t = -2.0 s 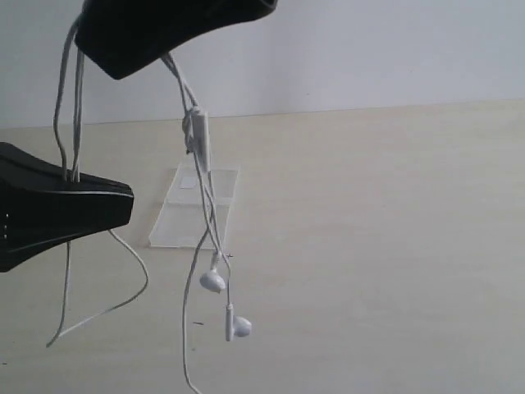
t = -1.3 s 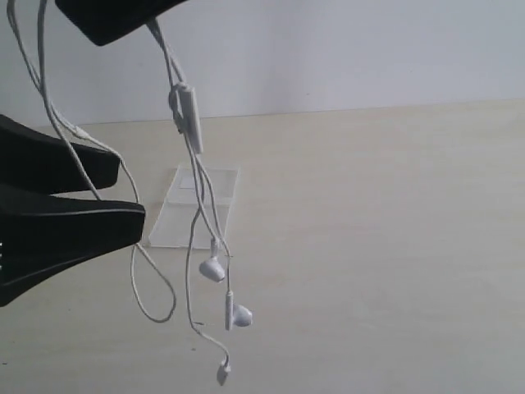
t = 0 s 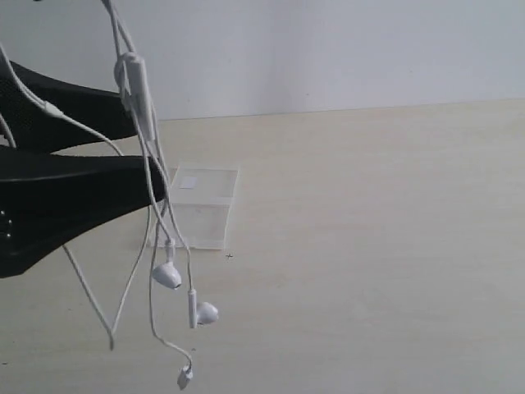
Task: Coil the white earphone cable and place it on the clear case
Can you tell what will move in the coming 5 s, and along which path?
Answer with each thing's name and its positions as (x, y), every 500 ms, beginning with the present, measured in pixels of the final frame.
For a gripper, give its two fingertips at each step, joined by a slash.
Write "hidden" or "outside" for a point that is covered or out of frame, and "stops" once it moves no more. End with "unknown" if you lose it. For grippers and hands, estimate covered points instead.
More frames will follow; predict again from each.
white earphone cable: (138, 176) (121, 175) (104, 173) (108, 172) (112, 169) (128, 155) (156, 142) (167, 138) (172, 136) (203, 126) (182, 119)
robot's left gripper: (142, 113)/(165, 178) (137, 118)/(157, 189) (137, 114)/(157, 184) (158, 139)/(175, 185) (154, 134)/(171, 171) (146, 123)/(174, 176) (134, 110)/(160, 156) (141, 117)/(145, 124) (119, 164)/(135, 196) (31, 112)/(55, 146) (12, 81)/(62, 140)
robot's right gripper: outside (80, 9)/(81, 8) outside outside outside outside outside outside outside outside outside

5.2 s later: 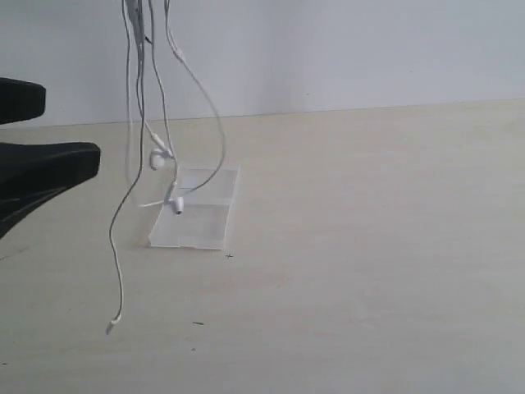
white earphone cable: (154, 119) (161, 124) (141, 128) (129, 131) (131, 136) (122, 158) (119, 167) (120, 161) (114, 149) (103, 133) (94, 127)
robot's left gripper: (46, 99)/(99, 158) (101, 78)/(157, 135) (101, 70)/(159, 131) (101, 69)/(160, 133) (120, 74)/(175, 143) (144, 78)/(189, 157) (154, 83)/(189, 157) (159, 98)/(177, 133) (155, 97)/(174, 131) (151, 96)/(171, 128) (151, 96)/(171, 128)
robot's right gripper: outside outside outside outside outside outside (56, 0)/(57, 1) outside outside outside outside

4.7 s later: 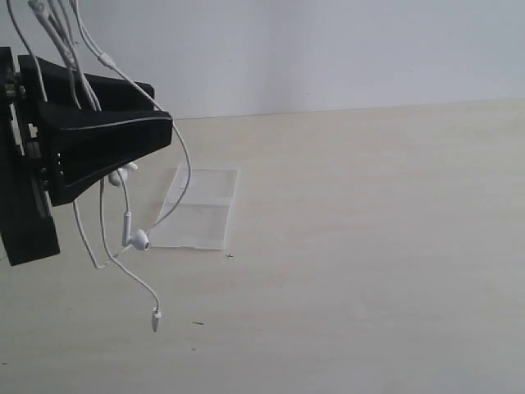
white earphone cable: (102, 131) (88, 124) (93, 126) (97, 116) (96, 118) (97, 126) (98, 131) (94, 135) (86, 140) (80, 142) (76, 148)
robot's left gripper: (152, 96)/(171, 128) (148, 95)/(169, 126) (153, 107)/(155, 110) (144, 116)/(146, 118) (115, 99)/(117, 101) (88, 81)/(90, 84) (82, 93)/(84, 96) (79, 83)/(82, 85) (71, 82)/(73, 83) (61, 117)/(63, 118) (56, 118)/(58, 118)
robot's right gripper: outside outside outside outside (216, 15)/(217, 15) (238, 99)/(239, 99) (247, 146)/(248, 146) (185, 133)/(186, 133) (137, 183)/(213, 143) (141, 153)/(214, 109) (156, 133)/(227, 89)

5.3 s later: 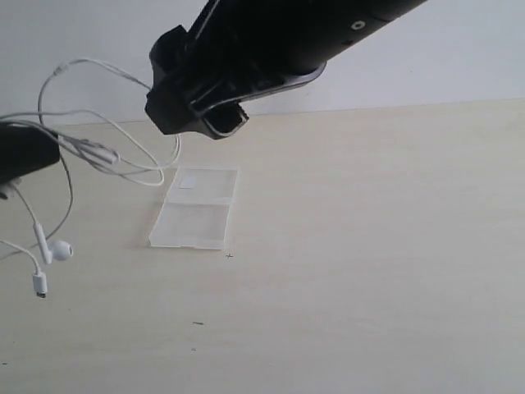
white earphone cable: (74, 160) (80, 195) (74, 190) (67, 185) (77, 176) (153, 152) (187, 164) (195, 176) (194, 181) (190, 193) (190, 196)
robot's left gripper: (54, 149)/(56, 150) (46, 170)/(48, 170) (17, 193)/(19, 195) (21, 189)/(23, 190) (61, 175)/(64, 176) (148, 128)/(150, 129) (194, 139)/(196, 139) (201, 156)/(203, 156) (201, 160)/(202, 160) (199, 178)/(201, 178) (195, 177)/(196, 177)
robot's right gripper: (158, 122)/(225, 71) (23, 150)/(118, 80) (21, 211)/(99, 126) (15, 215)/(95, 149) (193, 152)/(194, 151) (293, 327)/(293, 326) (306, 354)/(307, 354) (306, 354)/(306, 354) (305, 353)/(306, 353) (305, 353)/(305, 353) (303, 348)/(304, 348)

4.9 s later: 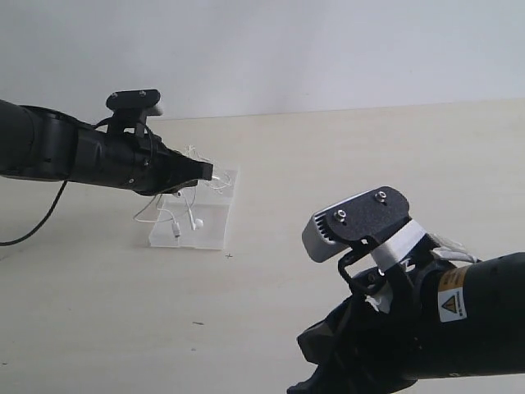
white earphone cable: (190, 195) (188, 199) (192, 202) (194, 204) stops
robot's left gripper: (196, 178)/(197, 178) (195, 183)/(196, 183) (204, 174)/(206, 174) (206, 188)/(209, 188) (198, 189)/(218, 187) (188, 191)/(221, 189) (176, 191)/(210, 194) (169, 189)/(203, 197) (156, 179)/(198, 186) (136, 190)/(179, 200) (122, 180)/(166, 188)

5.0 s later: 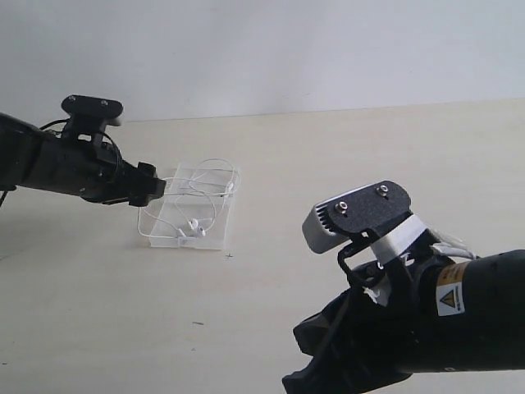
robot's left gripper: (122, 180)/(166, 188) (141, 138)/(177, 144) (126, 218)/(126, 219) (59, 309)/(60, 310) (20, 322)/(20, 323) (7, 327)/(7, 327) outside outside outside outside outside
robot's right gripper: (299, 341)/(299, 340) (297, 334)/(297, 334) (297, 335)/(297, 334) (297, 334)/(297, 334) (297, 334)/(297, 334) (297, 334)/(297, 334) (296, 331)/(296, 331) stops

